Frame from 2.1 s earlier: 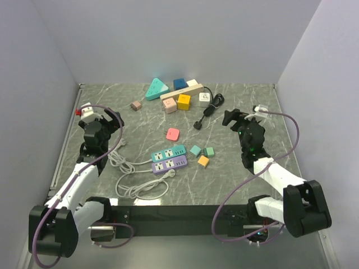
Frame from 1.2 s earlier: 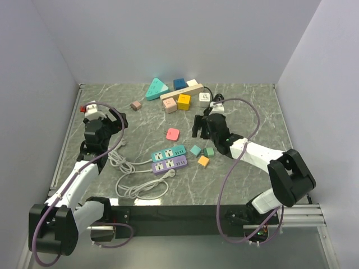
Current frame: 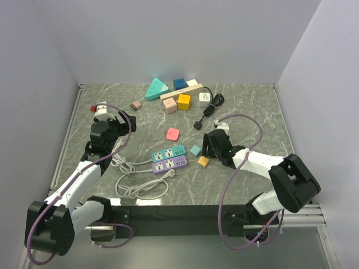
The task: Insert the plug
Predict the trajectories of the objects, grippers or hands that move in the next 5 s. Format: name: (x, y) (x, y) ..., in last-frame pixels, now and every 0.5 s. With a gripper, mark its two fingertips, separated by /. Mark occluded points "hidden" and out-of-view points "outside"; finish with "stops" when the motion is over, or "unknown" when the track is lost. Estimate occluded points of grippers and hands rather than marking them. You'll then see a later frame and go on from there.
green plug adapter: hidden hidden hidden (190, 145) (185, 150) (186, 149) (188, 150) (186, 148) (181, 148) stops
robot's left gripper: (118, 120)/(134, 117) (120, 121)/(136, 118) (145, 121)/(158, 126) (168, 132)/(175, 142) (175, 137)/(182, 145) (180, 142)/(185, 151) (186, 149)/(187, 152) (186, 148)/(187, 151) (178, 146)/(178, 149) (179, 148)/(178, 152) (179, 150)/(179, 154)
robot's right gripper: (203, 150)/(216, 151) (204, 152)/(213, 153) (196, 145)/(205, 144) (181, 152)/(188, 145) (179, 156)/(184, 148) (179, 155)/(186, 147) (182, 155)/(188, 148) (179, 156)/(190, 142) (185, 144)/(194, 130) (182, 156)/(183, 145) (179, 155)/(179, 152)

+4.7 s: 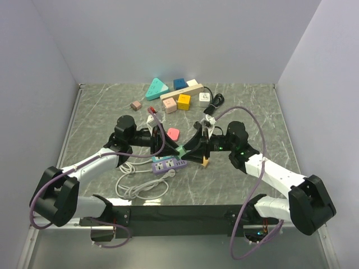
green plug adapter: (181, 151) (183, 148) (185, 144) (184, 139) (181, 137) (181, 137) (180, 138) (179, 140) (178, 142) hidden hidden
teal power strip: (169, 153) (169, 153) (169, 153) (169, 153) (169, 153) (169, 153) (169, 151) (168, 145) stops
robot's left gripper: (179, 149)/(179, 153) (179, 150)/(179, 154) (170, 137)/(174, 143) (149, 139)/(157, 140) (149, 153)/(156, 152) (145, 166)/(153, 164) (142, 161)/(151, 157) (141, 150)/(150, 146) (143, 146)/(153, 143) (146, 160)/(156, 159) (148, 166)/(156, 165)
robot's right gripper: (181, 157)/(181, 149) (179, 155)/(180, 151) (187, 145)/(189, 142) (181, 137)/(183, 134) (181, 138)/(184, 135) (181, 138)/(184, 135) (179, 139)/(182, 136) (178, 138)/(181, 135) (173, 148)/(175, 144) (172, 157)/(174, 152) (174, 154)/(175, 149)

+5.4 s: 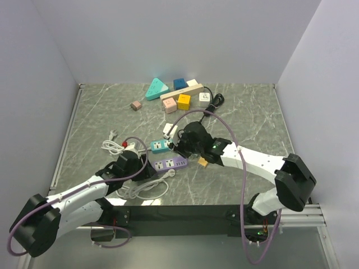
green plug adapter: hidden hidden (179, 152) (179, 153) (178, 155) (175, 157) (174, 159) (174, 159) (174, 159) (174, 159) hidden
robot's left gripper: (146, 173)/(155, 171) (146, 171)/(156, 168) (147, 167)/(157, 164) (153, 156)/(164, 154) (152, 155)/(163, 154) (152, 159)/(162, 158) (155, 159)/(162, 159) stops
robot's right gripper: (174, 150)/(176, 145) (179, 148)/(181, 144) (178, 154)/(181, 150) (179, 161)/(181, 157) (178, 157)/(180, 153) (176, 160)/(179, 156) (175, 160)/(177, 156) stops

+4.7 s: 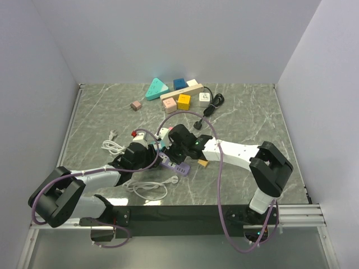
orange plug adapter: (204, 161) hidden hidden (204, 161) (204, 161) hidden hidden (193, 151) (187, 159) (184, 162) (184, 163)
robot's left gripper: (155, 159)/(161, 159) (157, 160)/(163, 160) (155, 159)/(161, 159) (154, 159)/(161, 159) (149, 156)/(159, 156) (147, 155)/(157, 155) (150, 155)/(159, 156) (160, 152)/(169, 155) (171, 156)/(178, 159) (178, 162)/(184, 166) (178, 160)/(185, 164)
robot's right gripper: (171, 161)/(174, 157) (175, 163)/(179, 158) (175, 162)/(184, 152) (190, 151)/(202, 144) (199, 157)/(212, 155) (198, 162)/(211, 162) (199, 160)/(207, 160) (191, 154)/(199, 150) (183, 165)/(189, 159) stops

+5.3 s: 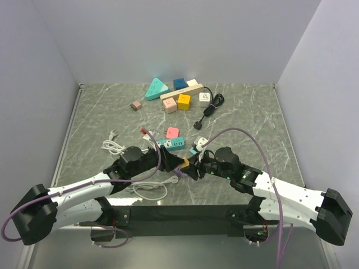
orange plug adapter: (185, 163) (185, 161) (184, 160) (184, 161) (182, 175) (182, 185) (182, 187) (182, 188) (183, 184) (183, 180) (184, 177)
robot's left gripper: (177, 156)/(184, 160) (178, 158)/(184, 162) (179, 159)/(185, 162) (182, 162)/(184, 164) (182, 173)/(182, 177) (181, 182)/(180, 186) (182, 184)/(181, 188) (182, 184)/(181, 189) (181, 184)/(181, 188) (182, 176)/(182, 184) (183, 174)/(184, 184)
robot's right gripper: (181, 169)/(186, 161) (181, 167)/(185, 159) (180, 167)/(185, 159) (179, 170)/(188, 156) (183, 174)/(190, 159) (183, 186)/(186, 173) (183, 189)/(184, 180) (181, 189)/(182, 182) (181, 188)/(182, 183) (181, 181)/(183, 176) (184, 176)/(186, 171)

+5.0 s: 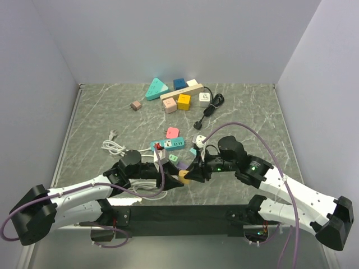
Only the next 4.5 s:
orange plug adapter: (184, 177) (184, 177) (183, 178) (183, 180) (183, 179) (183, 165) (178, 150) (167, 147) (162, 148) (164, 149)
robot's left gripper: (183, 174)/(184, 184) (184, 176)/(184, 181) (184, 179)/(184, 183) (183, 180)/(183, 185) (183, 181)/(183, 185) (179, 169)/(182, 176) (157, 153)/(163, 156) (151, 157)/(156, 157) stops
robot's right gripper: (184, 176)/(186, 171) (183, 176)/(185, 171) (184, 178)/(185, 173) (182, 181)/(184, 172) (181, 181)/(182, 177) (184, 161)/(186, 156) (177, 149)/(180, 146) (163, 149)/(166, 145) (160, 152)/(163, 148) (161, 152)/(163, 148)

